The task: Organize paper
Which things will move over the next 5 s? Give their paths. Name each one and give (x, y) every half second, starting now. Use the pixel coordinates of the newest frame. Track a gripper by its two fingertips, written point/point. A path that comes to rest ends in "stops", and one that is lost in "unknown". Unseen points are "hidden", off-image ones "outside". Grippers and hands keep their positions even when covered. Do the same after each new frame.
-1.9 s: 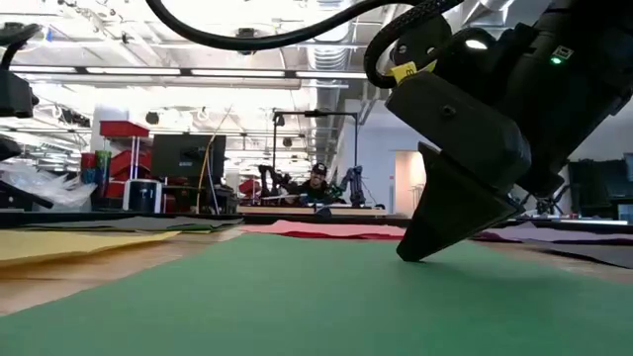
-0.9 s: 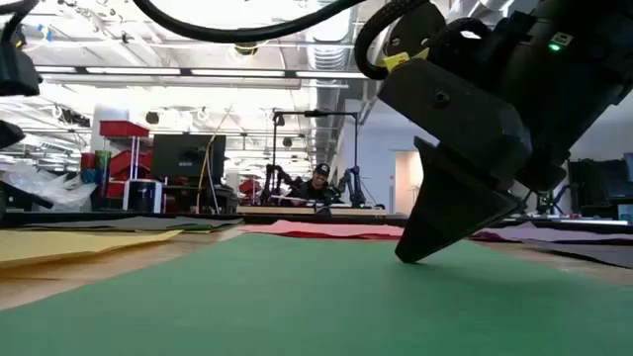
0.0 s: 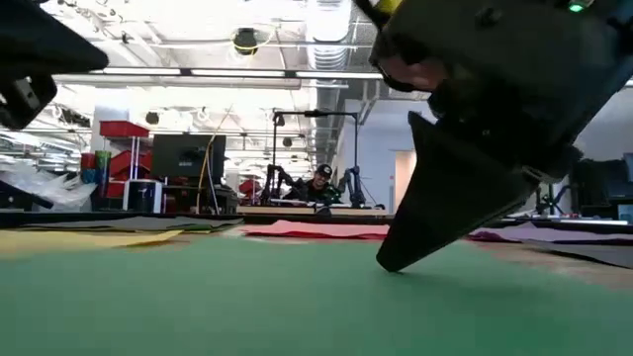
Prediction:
green paper sheet: (318, 298) (324, 297) (336, 297) stops
left gripper: (107, 58)/(107, 64) outside (204, 43)/(204, 48) (184, 61)/(184, 67) (200, 68)/(200, 73) (224, 90)/(224, 95) (233, 111)/(233, 115) (224, 105)/(224, 110) (222, 96)/(222, 101) (220, 96)/(220, 101) (215, 97)/(215, 101)
right gripper: (390, 271)/(379, 260) (357, 265)/(344, 252) (387, 217)/(379, 209) (338, 191)/(333, 184) (296, 159)/(292, 152) (298, 165)/(294, 159) (300, 166)/(296, 161) (275, 189)/(273, 184) (215, 211)/(216, 205) (175, 210)/(180, 205) (186, 218)/(191, 213)

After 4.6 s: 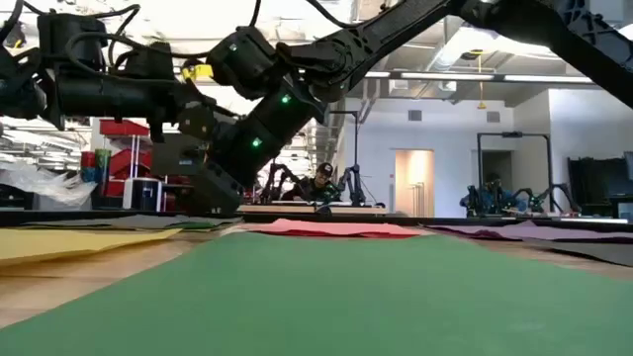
black paper sheet: (133, 223) (133, 223) (133, 222) (136, 222) (146, 213) (242, 199) (361, 194) (535, 221) (563, 238) (586, 252) (588, 252)
left gripper: (220, 96)/(220, 101) (214, 97)/(214, 101) (214, 97)/(214, 101) (215, 102)/(215, 106) (214, 102)/(214, 106) (213, 102)/(213, 106) (213, 102)/(213, 106) (212, 103)/(212, 107) (209, 107)/(209, 111) stops
right gripper: (171, 210)/(178, 205) (190, 221)/(195, 216) (190, 222)/(195, 217) (195, 229)/(196, 225) (199, 197)/(201, 194) (294, 152)/(297, 150) (370, 117)/(374, 115) outside outside outside outside

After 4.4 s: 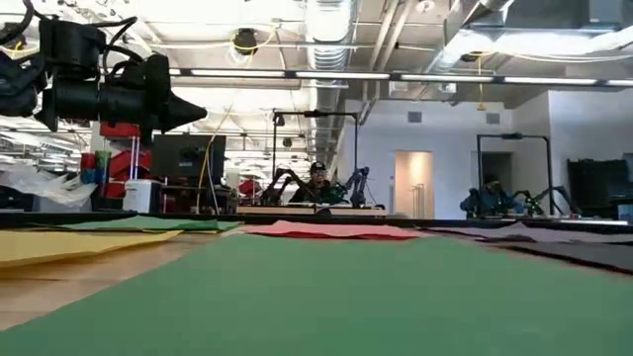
left gripper: (207, 111)/(207, 115) (207, 111)/(207, 115) (207, 112)/(207, 116) (208, 113)/(208, 117) (208, 116)/(208, 120) (208, 120)/(208, 124) (207, 126)/(207, 130) stops
right gripper: outside outside outside outside outside (487, 229)/(482, 226) (506, 249)/(497, 247) (501, 240)/(493, 237) (482, 217)/(476, 215) (493, 210)/(488, 208) (501, 224)/(495, 222)

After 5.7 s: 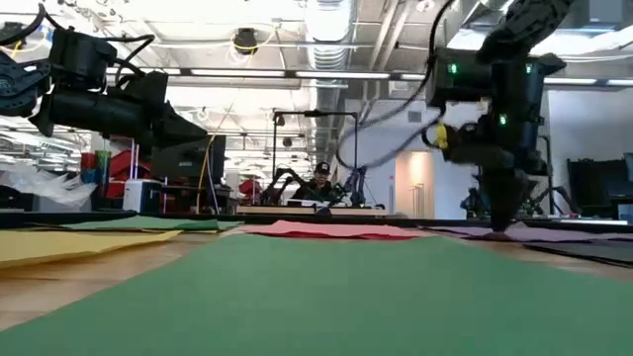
left gripper: (207, 132)/(207, 135) (208, 136)/(208, 140) (208, 137)/(208, 141) (207, 140)/(207, 144) (206, 144)/(206, 148) (206, 147)/(205, 151) (208, 126)/(206, 130) (181, 161)/(177, 163) (171, 177)/(165, 178) (187, 166)/(178, 167) (203, 191)/(190, 192)
right gripper: (500, 232)/(496, 231) (540, 234)/(534, 233) (547, 242)/(540, 241) (523, 240)/(516, 239) (507, 239)/(501, 237) (505, 236)/(499, 233) (433, 203)/(429, 199) (410, 192)/(406, 188) (398, 188)/(394, 183) (403, 195)/(399, 190) (403, 196)/(399, 191)

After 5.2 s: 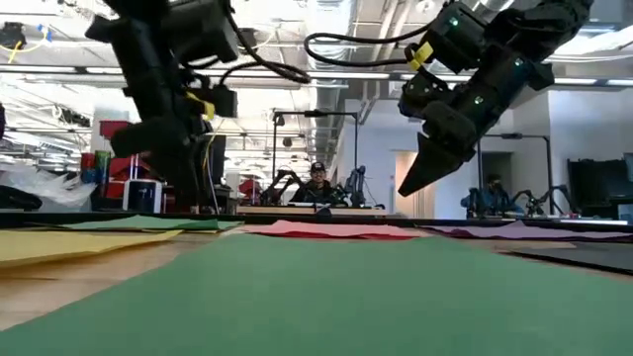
green paper sheet: (146, 224) (146, 224) (141, 215) (150, 199) (178, 175) (206, 150) (210, 134) (219, 122) (269, 144) (339, 189) (368, 236)
left gripper: (210, 205)/(195, 206) (205, 225)/(194, 232) (197, 200)/(190, 205) (192, 185)/(188, 189) outside outside outside outside outside outside outside
right gripper: (403, 196)/(399, 191) (404, 196)/(400, 191) (405, 198)/(401, 193) (408, 195)/(404, 191) (411, 187)/(407, 182) (415, 178)/(411, 174) (429, 158)/(425, 153) (441, 148)/(438, 143) (450, 150)/(447, 145) (459, 150)/(456, 145) (464, 151)/(461, 146)

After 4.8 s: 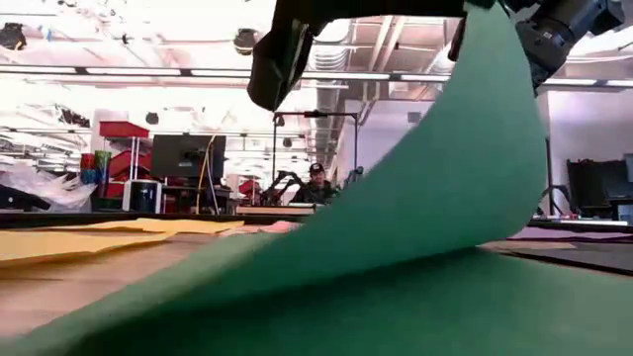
green paper sheet: (381, 216) (349, 268) (336, 289) (335, 290) (332, 292) (325, 293) (319, 294) (316, 295) stops
left gripper: outside outside outside outside outside outside (213, 237)/(200, 241) (210, 237)/(198, 241) (203, 237)/(194, 241) (218, 232)/(208, 236) (215, 226)/(207, 229)
right gripper: (465, 150)/(462, 145) (463, 152)/(460, 147) (474, 202)/(469, 198) (476, 238)/(470, 235) (469, 242)/(462, 239) (466, 242)/(458, 240) (462, 242)/(455, 240) (461, 243)/(453, 240) (461, 243)/(453, 240) (453, 239)/(446, 237) (445, 225)/(438, 221)

